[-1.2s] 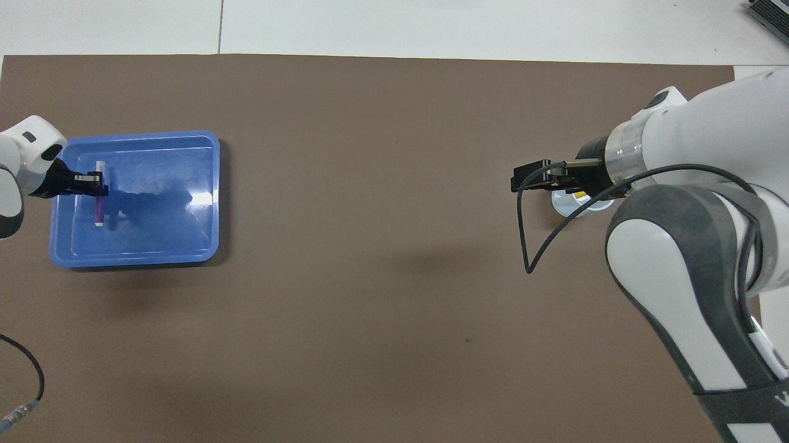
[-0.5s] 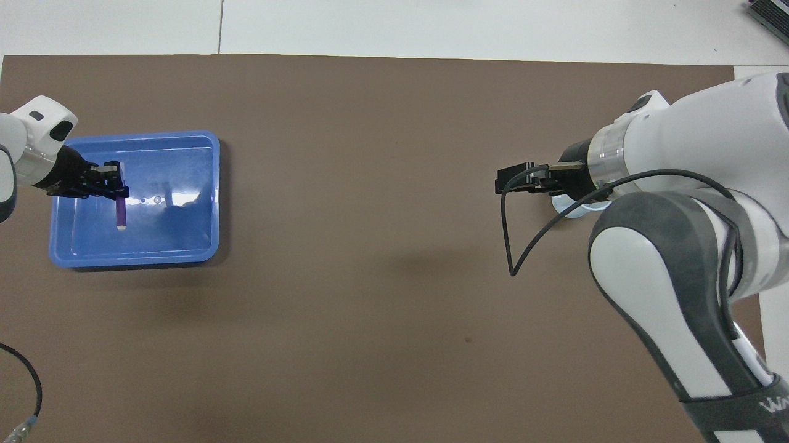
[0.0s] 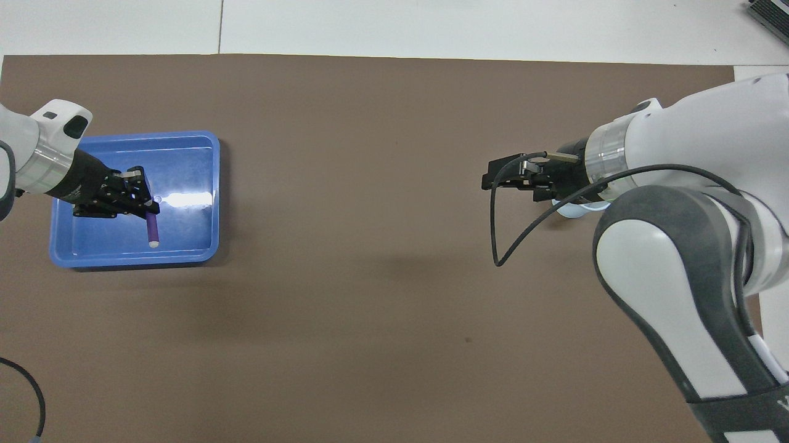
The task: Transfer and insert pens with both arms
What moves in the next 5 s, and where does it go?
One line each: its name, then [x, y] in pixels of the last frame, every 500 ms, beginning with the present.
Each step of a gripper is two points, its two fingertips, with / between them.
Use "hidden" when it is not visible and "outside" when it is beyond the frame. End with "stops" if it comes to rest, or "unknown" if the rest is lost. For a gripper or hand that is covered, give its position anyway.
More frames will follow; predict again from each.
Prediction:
purple pen: [150, 214] [203, 224] [245, 228] [283, 228] [301, 225] [305, 227] [312, 230] [316, 231] [339, 224] [402, 209] [508, 185]
robot's left gripper: [154, 208]/[146, 211] [207, 217]/[200, 223] [252, 227]/[247, 235] [302, 225]/[299, 234] [308, 221]/[305, 230] [314, 221]/[311, 231] [325, 226]/[322, 236] [325, 226]/[322, 235] [327, 223]/[324, 233] [326, 204]/[313, 247] [294, 198]/[267, 247]
robot's right gripper: [533, 194]/[486, 183] [478, 201]/[431, 179] [407, 210]/[363, 174] [337, 236]/[288, 207] [368, 231]/[317, 216] [361, 232]/[318, 220] [352, 231]/[323, 222] [342, 227]/[332, 224] [344, 224]/[334, 221] [398, 199]/[387, 197] [522, 168]/[512, 169]

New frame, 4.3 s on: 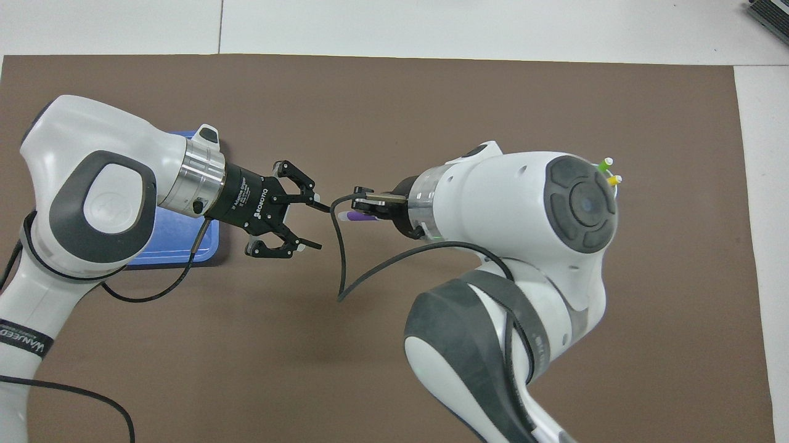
purple pen: [370, 217] [476, 192] [582, 168] [609, 181] [602, 194] [595, 192] [589, 199] stops
robot's left gripper: [328, 211]/[318, 242] [306, 200]/[284, 251] [276, 196]/[238, 235] [238, 186]/[187, 206] [222, 175]/[169, 186] [186, 166]/[132, 171] [133, 164]/[79, 166] [110, 181]/[51, 182] [86, 191]/[23, 186] [87, 191]/[23, 185] [134, 194]/[71, 181]
robot's right gripper: [377, 209]/[366, 207] [480, 178]/[470, 178] [602, 153]/[592, 156] [623, 173]/[614, 176] [617, 183]/[608, 186] [614, 177]/[604, 180] [632, 176]/[592, 187] [669, 189]/[615, 199] [707, 214]/[646, 226] [713, 223]/[651, 235] [712, 223]/[650, 235]

